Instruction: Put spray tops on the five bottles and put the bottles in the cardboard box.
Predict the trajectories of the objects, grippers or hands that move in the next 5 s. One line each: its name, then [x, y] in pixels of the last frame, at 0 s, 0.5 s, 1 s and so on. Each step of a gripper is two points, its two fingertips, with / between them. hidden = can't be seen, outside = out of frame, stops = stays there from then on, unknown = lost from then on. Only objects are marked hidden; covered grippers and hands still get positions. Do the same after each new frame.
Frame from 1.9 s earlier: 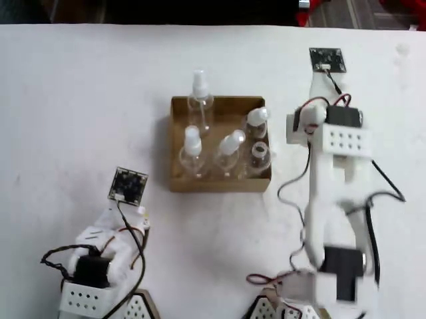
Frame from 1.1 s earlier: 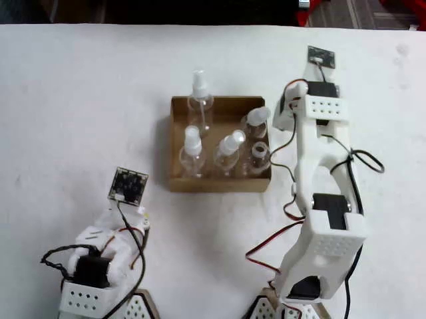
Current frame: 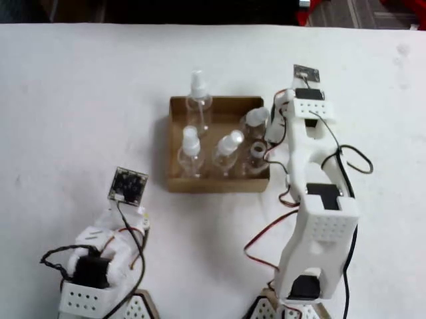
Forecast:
white spray top with tube: [272, 154] [266, 153] [266, 153] [268, 154] [268, 154] [268, 154] [271, 154] [283, 155] [284, 154] [290, 148] [303, 131]
cardboard box: [218, 144] [210, 145] stops
clear plastic bottle: [256, 161] [247, 161] stops
clear spray bottle: [199, 105] [190, 106] stops
clear spray bottle: [191, 155] [182, 156] stops
clear spray bottle: [226, 155] [217, 156] stops
clear spray bottle: [253, 128] [244, 127] stops
right gripper: [271, 147]/[288, 150] [264, 145]/[281, 148] [262, 144]/[279, 147] [271, 148]/[288, 150] [289, 137]/[306, 140] [265, 142]/[282, 144] [268, 144]/[283, 146] [283, 146]/[295, 149] [282, 144]/[293, 147] [288, 135]/[298, 137] [303, 114]/[314, 117]

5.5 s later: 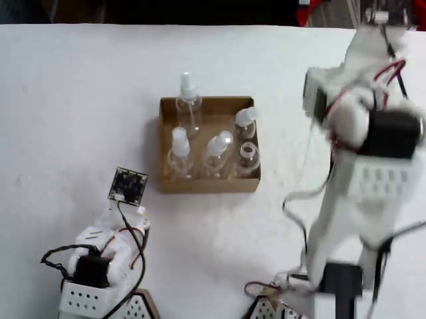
white spray top with tube: [315, 114] [296, 90] [278, 80] [269, 83] [266, 83] [261, 89] [256, 106] [251, 124] [246, 142] [247, 145] [248, 147]
right gripper: [318, 94]/[330, 97] [292, 68]/[306, 69] [270, 59]/[285, 57] [260, 64]/[276, 61] [257, 61]/[273, 58] [252, 69]/[267, 66] [247, 88]/[261, 85] [242, 110]/[256, 106] [238, 132]/[250, 127] [238, 134]/[250, 130] [238, 137]/[250, 133]

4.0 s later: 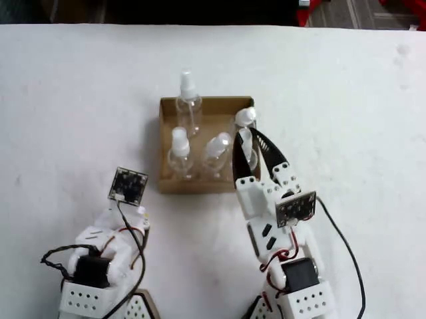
left gripper: [135, 223]/[141, 225] [135, 223]/[141, 225] [135, 223]/[141, 225] [135, 223]/[141, 225] [135, 223]/[141, 225] [135, 223]/[141, 225] [134, 222]/[140, 224] [127, 220]/[133, 221] [107, 216]/[113, 217] [110, 217]/[116, 218] [114, 218]/[120, 219]
right gripper: [238, 132]/[250, 127] [238, 134]/[250, 130] [238, 137]/[250, 133] [238, 138]/[250, 135] [238, 139]/[250, 136] [247, 132]/[266, 126] [275, 132]/[299, 125] [303, 176]/[326, 170] [298, 186]/[305, 186] [291, 193]/[297, 193] [284, 200]/[290, 201]

